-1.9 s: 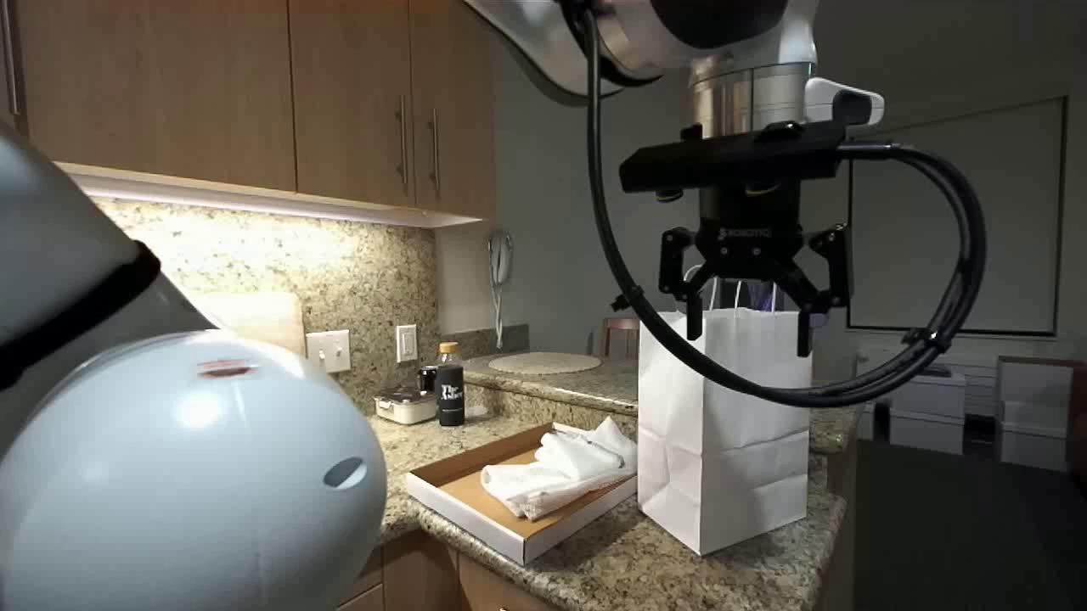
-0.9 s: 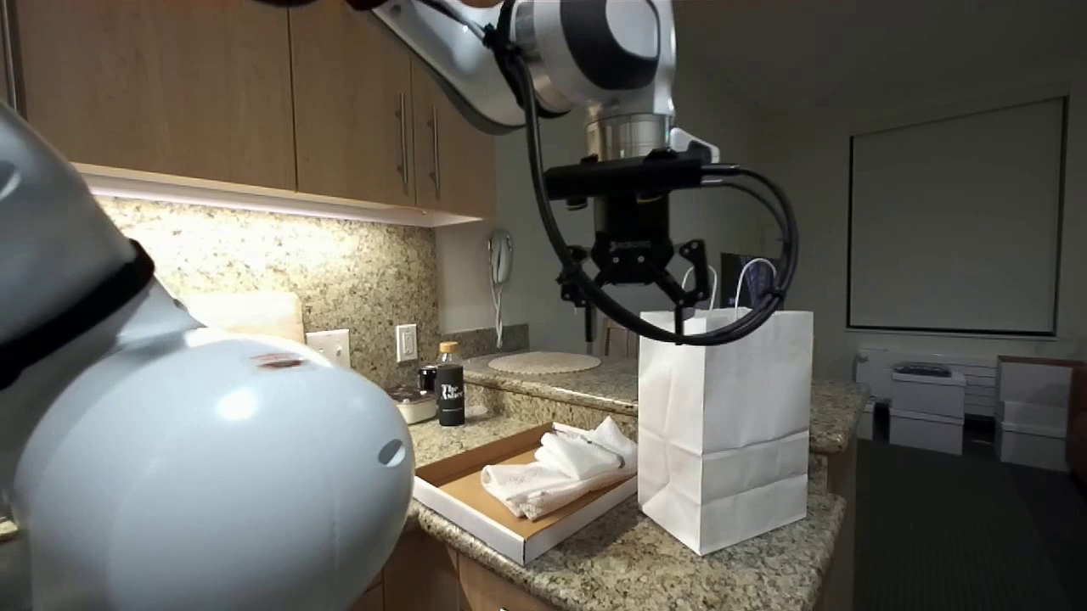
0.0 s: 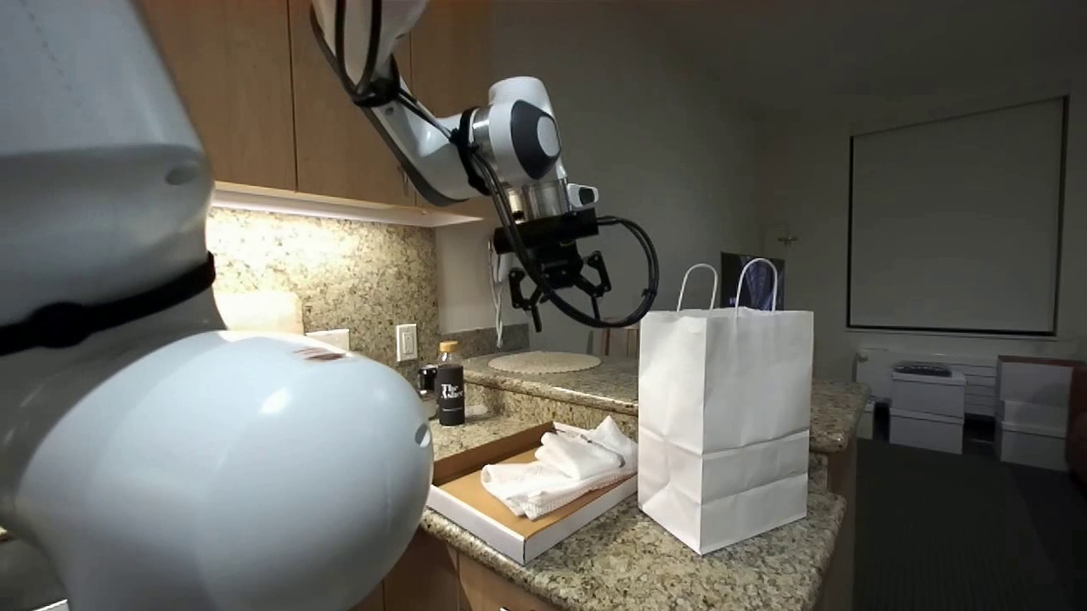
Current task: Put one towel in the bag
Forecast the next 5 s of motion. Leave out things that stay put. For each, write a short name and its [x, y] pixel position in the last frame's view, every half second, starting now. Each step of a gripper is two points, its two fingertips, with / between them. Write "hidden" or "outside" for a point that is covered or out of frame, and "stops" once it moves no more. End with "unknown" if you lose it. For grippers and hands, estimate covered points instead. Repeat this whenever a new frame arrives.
white towel with grey stripe: [586, 451] [586, 451] [586, 451] [586, 451] [586, 451] [589, 451] [596, 451] [599, 451] [597, 448] [579, 423] [555, 477]
gripper: [596, 320]/[542, 330] [608, 330]/[556, 340] [575, 359]/[527, 368] [570, 403]/[525, 410] [574, 440]/[533, 452] [594, 447]/[556, 465] [592, 457]/[569, 469] [588, 467]/[583, 469] [582, 451]/[578, 452] [572, 392]/[567, 393] [566, 318]/[562, 319]

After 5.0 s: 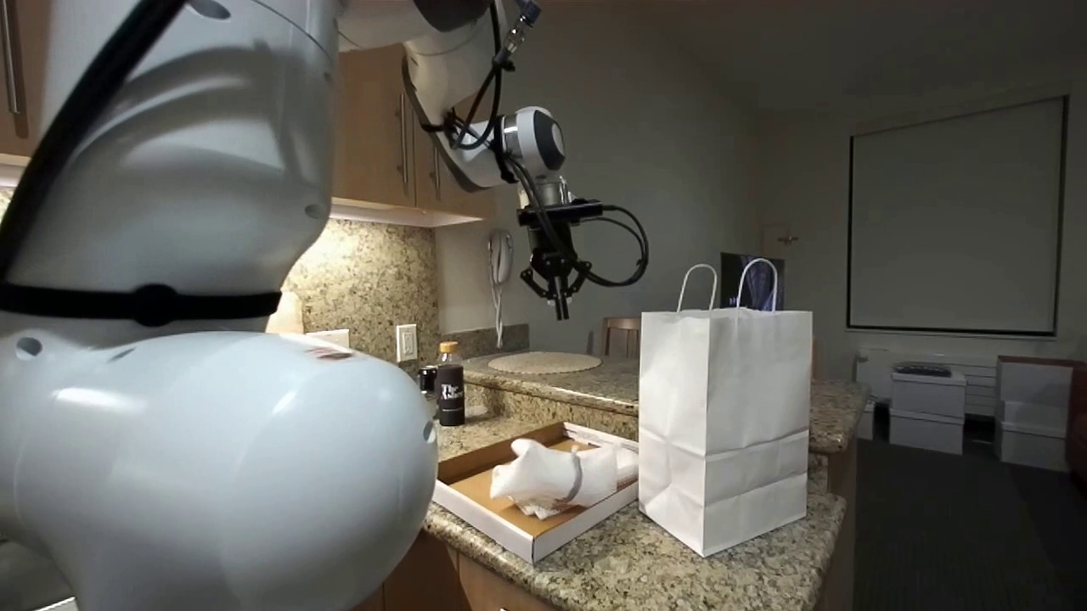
white towel with grey stripe: [555, 477] [552, 480] [552, 480] [552, 480] [552, 480] [551, 484] [550, 486] [545, 481] [532, 439] [541, 334] [594, 241]
gripper: [566, 318]/[562, 319] [561, 344]/[552, 344] [547, 432]/[512, 431] [551, 446]/[504, 456] [545, 468]/[496, 474] [573, 489]/[527, 499] [565, 496]/[542, 500] [535, 494]/[533, 494] [530, 430]/[525, 429] [540, 317]/[536, 317] [587, 221]/[583, 221]

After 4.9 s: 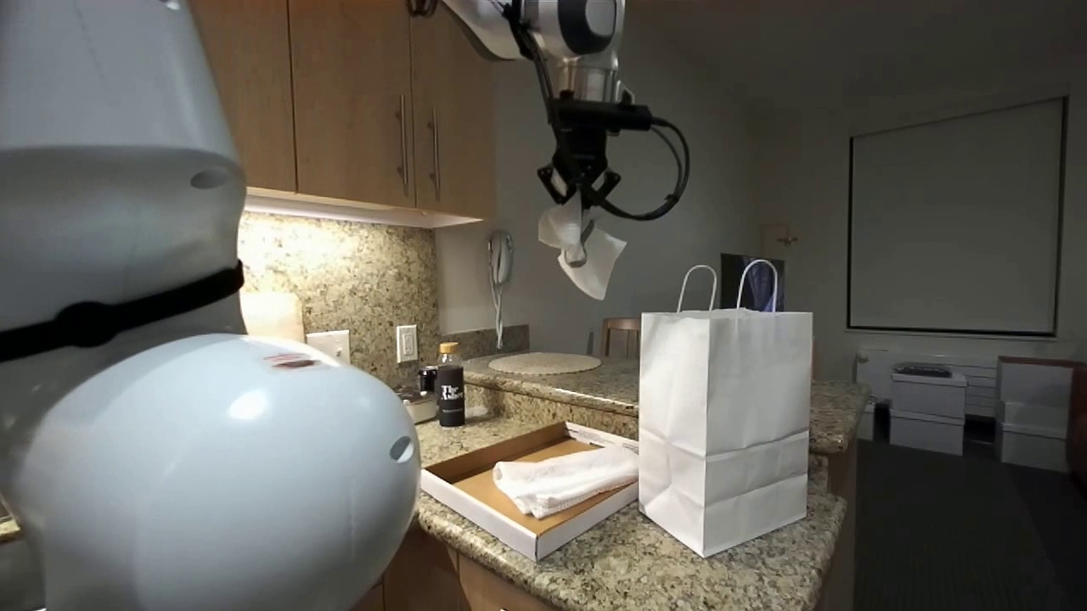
white towel with grey stripe: [581, 246] [681, 204] [718, 207] [739, 222] [734, 252] hidden hidden hidden hidden hidden hidden
gripper: [577, 231]/[572, 231] [670, 180]/[665, 180] [711, 182]/[707, 181] [720, 213]/[716, 212] [709, 240]/[706, 239] [716, 261]/[696, 253] [731, 242]/[685, 226] [645, 253]/[588, 246] [579, 290]/[519, 286] [579, 301]/[523, 290] [580, 306]/[524, 293]

